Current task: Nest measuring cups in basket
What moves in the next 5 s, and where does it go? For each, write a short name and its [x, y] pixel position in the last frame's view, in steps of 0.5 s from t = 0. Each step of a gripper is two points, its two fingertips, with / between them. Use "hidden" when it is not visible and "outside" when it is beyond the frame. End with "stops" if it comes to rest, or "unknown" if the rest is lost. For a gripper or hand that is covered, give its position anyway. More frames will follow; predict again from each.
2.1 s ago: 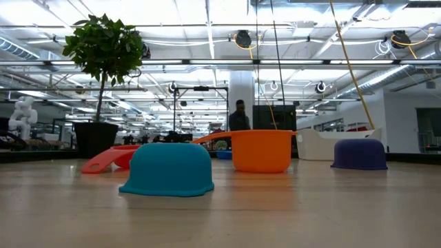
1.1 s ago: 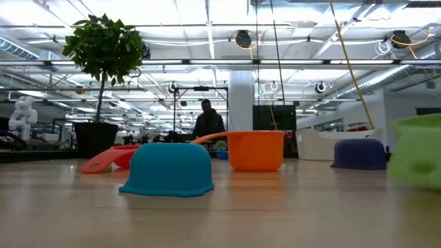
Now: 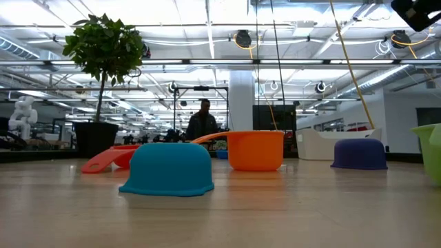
green measuring cup: [433, 153] [433, 153] [433, 153] [433, 153] [433, 153] [433, 153] [432, 152] [414, 117] hidden [371, 15] [371, 16]
robot's left gripper: outside outside outside [399, 41]/outside [366, 132]/outside [409, 193]/outside outside outside outside [321, 46]/[322, 45] [322, 49]/[323, 47]

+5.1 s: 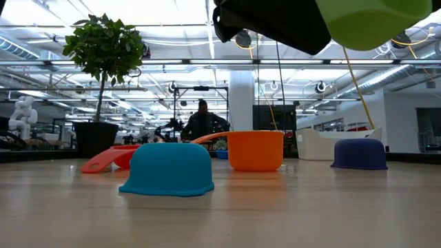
green measuring cup: [371, 16] [368, 18] [358, 24] [352, 6] [343, 2] hidden hidden hidden hidden hidden hidden
robot's left gripper: [322, 49]/[323, 48] [323, 49]/[323, 49] [321, 53]/[326, 47] [272, 49]/[292, 25] outside outside outside outside outside outside outside

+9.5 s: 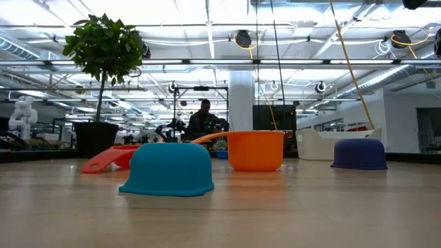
green measuring cup: hidden hidden hidden [269, 24] [283, 35] [289, 50] [286, 69] [267, 93] [269, 104] [274, 109] [275, 113]
orange measuring cup: [249, 149] [249, 149] [249, 149] [249, 149] [249, 149] [249, 149] [249, 149] [252, 149] [257, 149] [264, 150] [268, 150]
robot's left gripper: outside outside outside outside outside outside [295, 27]/[296, 26] [271, 67]/[272, 65] [264, 64]/[266, 62] [272, 67]/[274, 64] [267, 76]/[281, 59]

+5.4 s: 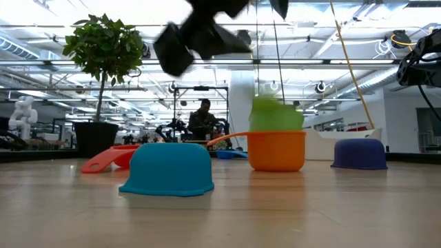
green measuring cup: [276, 125] [276, 140] [276, 143] [276, 143] [276, 143] [276, 143] [276, 143] [276, 143] [275, 143] [274, 143] [271, 143]
robot's left gripper: [252, 45]/[283, 13] [278, 20]/outside [277, 56]/[326, 32] [263, 75]/[307, 60] [284, 68]/[326, 51] [267, 74]/[318, 52] [252, 60]/[305, 41] [247, 95]/[295, 100] [241, 109]/[284, 118] [239, 121]/[282, 128] [227, 128]/[264, 140]

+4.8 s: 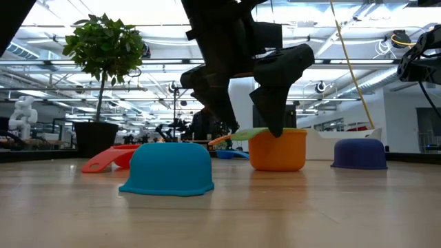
robot's left gripper: [235, 127]/[278, 134] [226, 135]/[260, 147] [226, 146]/[251, 155] [232, 150]/[247, 153] [232, 150]/[247, 153] [227, 145]/[256, 148] [224, 103]/[246, 101] [222, 48]/[235, 49] [188, 82]/[196, 91] [167, 76]/[177, 84] [146, 69]/[156, 75]

